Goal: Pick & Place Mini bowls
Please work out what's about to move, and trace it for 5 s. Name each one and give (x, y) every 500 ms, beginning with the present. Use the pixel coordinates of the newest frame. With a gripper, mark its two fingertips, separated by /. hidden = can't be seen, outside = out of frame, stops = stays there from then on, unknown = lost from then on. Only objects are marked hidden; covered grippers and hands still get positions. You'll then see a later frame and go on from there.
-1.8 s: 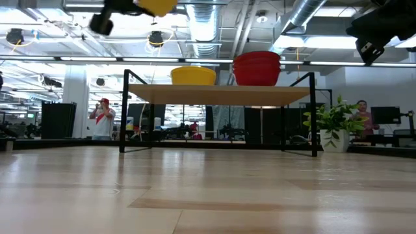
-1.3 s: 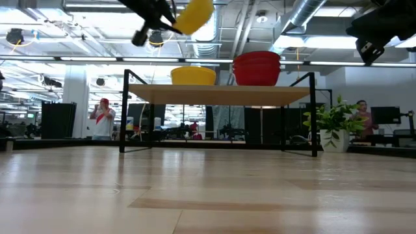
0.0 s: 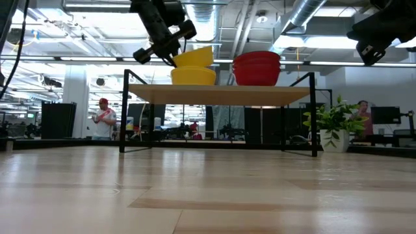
yellow mini bowl: (194, 59) (192, 62) (191, 64) (191, 66) (191, 67) (192, 69) (191, 70) (190, 71) (192, 72) stops
robot's left gripper: (178, 70)/(178, 70) (174, 72)/(174, 72) (173, 74)/(173, 74) (173, 74)/(173, 73) (172, 73)/(175, 72) (171, 70)/(175, 68) (169, 71)/(177, 67) (171, 51)/(178, 46) (175, 60)/(176, 60) (184, 55)/(184, 55) (208, 56)/(208, 55)

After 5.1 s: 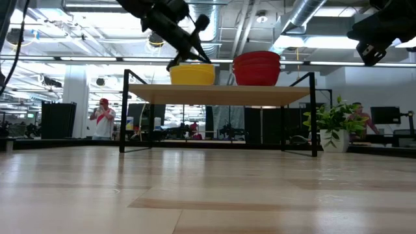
robot's left gripper: (210, 61)/(211, 61) (212, 72)/(212, 71) (206, 58)/(206, 57) (194, 26)/(194, 26) outside outside (83, 2)/(82, 1) (92, 22)/(91, 21) (93, 29)/(92, 28) stops
robot's right gripper: (353, 31)/(349, 36) (353, 32)/(349, 37) (353, 32)/(349, 37) (353, 32)/(349, 37) (352, 29)/(349, 35) (355, 19)/(350, 25) (365, 6)/(359, 13) (361, 5)/(355, 12) (373, 8)/(365, 14) (372, 21)/(364, 27) (376, 25)/(368, 31)

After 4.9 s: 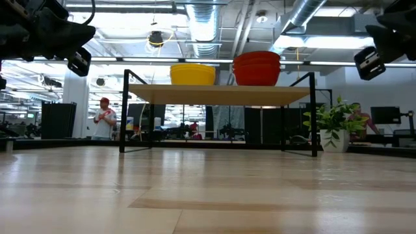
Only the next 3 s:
robot's left gripper: (94, 31)/(93, 30) (94, 31)/(93, 30) (94, 29)/(93, 28) (93, 25)/(93, 25) (94, 28)/(94, 27) (97, 37)/(96, 36) (98, 43)/(97, 42)

